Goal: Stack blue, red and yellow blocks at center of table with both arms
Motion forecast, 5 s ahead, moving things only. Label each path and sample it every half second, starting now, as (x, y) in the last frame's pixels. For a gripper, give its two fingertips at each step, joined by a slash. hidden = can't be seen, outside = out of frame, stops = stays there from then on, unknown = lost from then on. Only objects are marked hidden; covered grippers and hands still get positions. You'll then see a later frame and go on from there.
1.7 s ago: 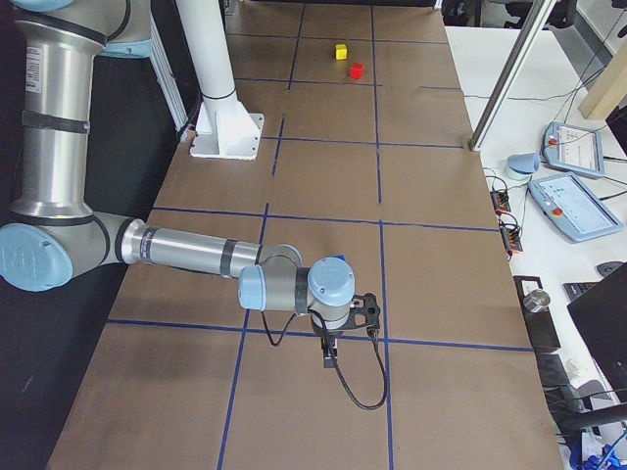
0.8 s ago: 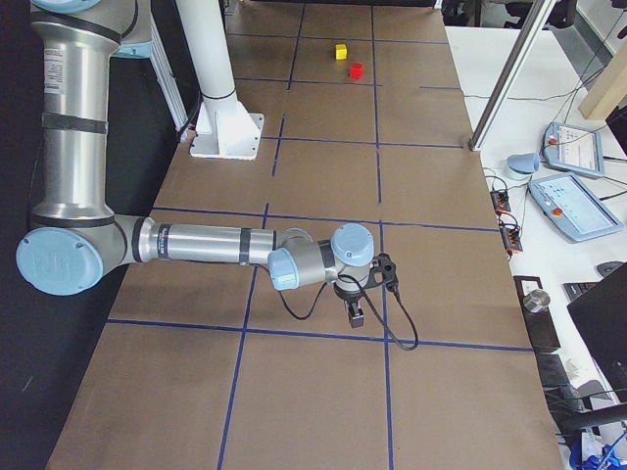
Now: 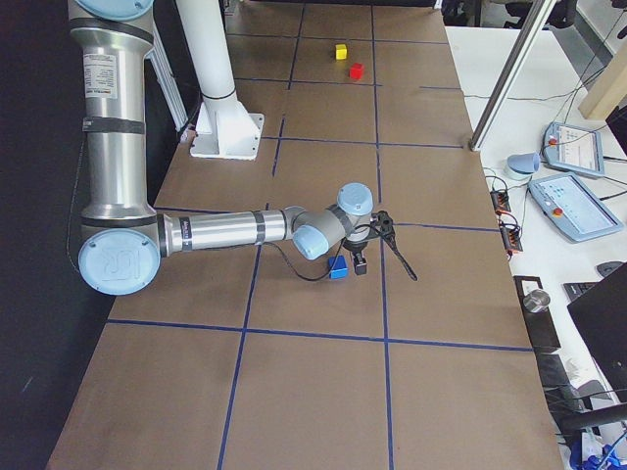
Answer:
blue block: (337, 266) (338, 268) (339, 270) (344, 253) (349, 219) (348, 168) (347, 134) stops
robot's right gripper: (350, 246)/(358, 272) (342, 252)/(350, 276) (336, 259)/(343, 280) (339, 256)/(343, 270) (353, 211)/(356, 224) (352, 158)/(352, 169) (350, 129)/(348, 138) (347, 130)/(345, 139) (351, 126)/(349, 140) (381, 132)/(381, 148) (405, 186)/(412, 206)

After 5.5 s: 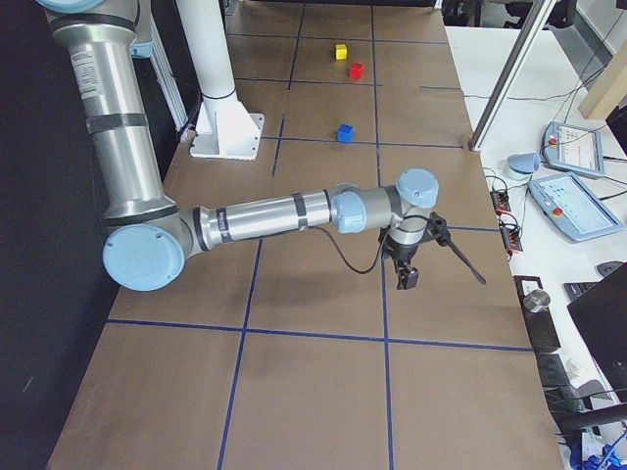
red block: (356, 70) (356, 70) (356, 70) (356, 70) (356, 70) (356, 70) (358, 72) (361, 74) (363, 81) (359, 98) (350, 113)
robot's left gripper: outside/(360, 3) (368, 14)/(359, 21) (358, 47)/(351, 54) (353, 60)/(347, 68) (355, 65)/(350, 74) (356, 69)/(350, 78) (356, 73)/(351, 81) (358, 76)/(354, 81) (364, 84)/(361, 89) (358, 102)/(355, 108) (348, 117)/(344, 124)
robot's right gripper: (382, 265)/(397, 293) (337, 312)/(346, 347) (330, 312)/(337, 347) (330, 313)/(337, 348) (329, 314)/(336, 348) (329, 314)/(336, 349) (329, 314)/(335, 349) (328, 314)/(335, 349) stops

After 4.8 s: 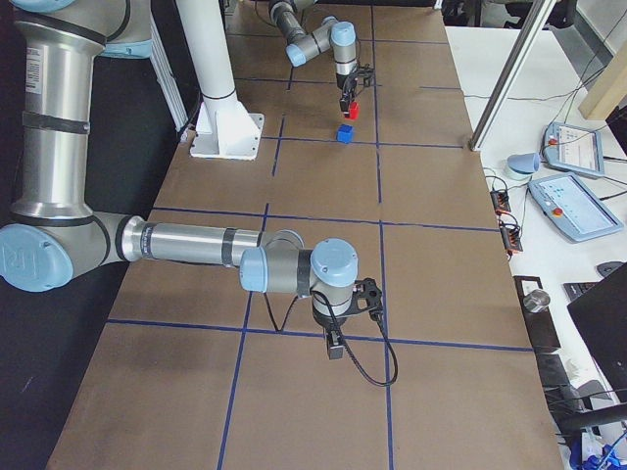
red block: (351, 111) (348, 119) (346, 122) stops
robot's left gripper: (350, 113)/(347, 120) (347, 122)/(343, 130) (346, 123)/(342, 131) (345, 124)/(341, 132) (344, 125)/(340, 132) (345, 124)/(340, 133) (353, 111)/(346, 123) (361, 77)/(354, 87) (354, 39)/(350, 49) (341, 30)/(341, 39) (340, 36)/(342, 44)

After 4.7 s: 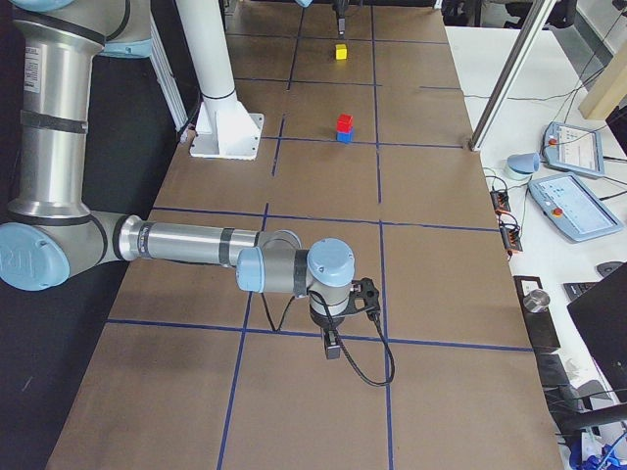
yellow block: (341, 52) (341, 52) (341, 52) (341, 52) (341, 52) (344, 53) (353, 56) (356, 66) (351, 85) (348, 99) (350, 106)
robot's left gripper: (340, 32)/(341, 41) (340, 37)/(342, 45) (339, 43)/(341, 51) (339, 48)/(341, 57) (340, 51)/(341, 60) (339, 57)/(339, 63) (347, 58)/(347, 64) (356, 71)/(355, 77) (348, 90)/(345, 97) (349, 105)/(345, 112) (350, 112)/(347, 120)

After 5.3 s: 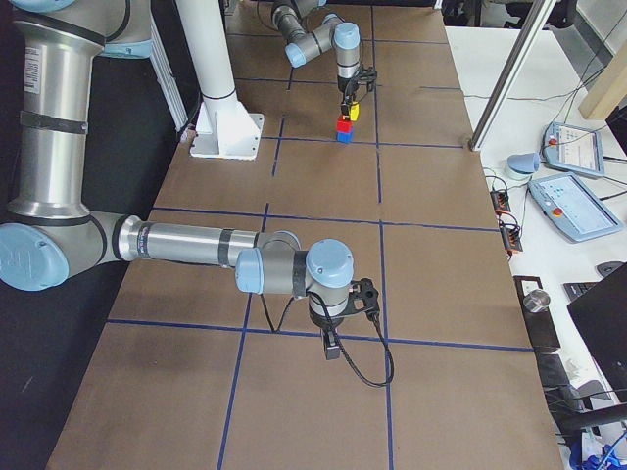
robot's left gripper: (350, 114)/(347, 122) (348, 115)/(344, 123) (345, 115)/(342, 123) (345, 115)/(342, 123) (345, 115)/(342, 123) (345, 115)/(342, 123) (346, 115)/(342, 123) (346, 114)/(342, 123) (351, 99)/(345, 111) (361, 62)/(354, 74) (369, 21)/(363, 30)

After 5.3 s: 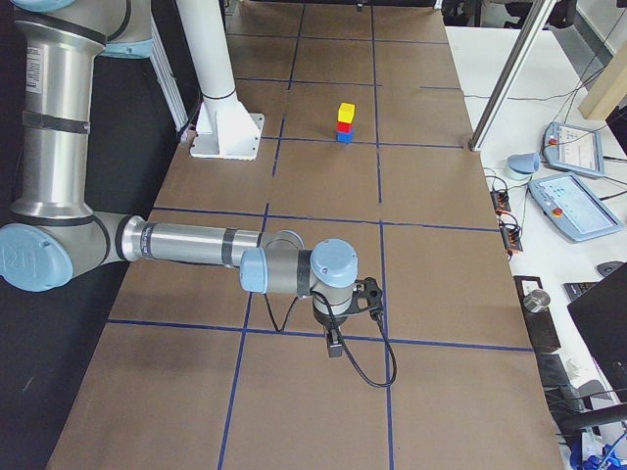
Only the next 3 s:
robot's left gripper: (361, 0)/(356, 8) outside outside stops

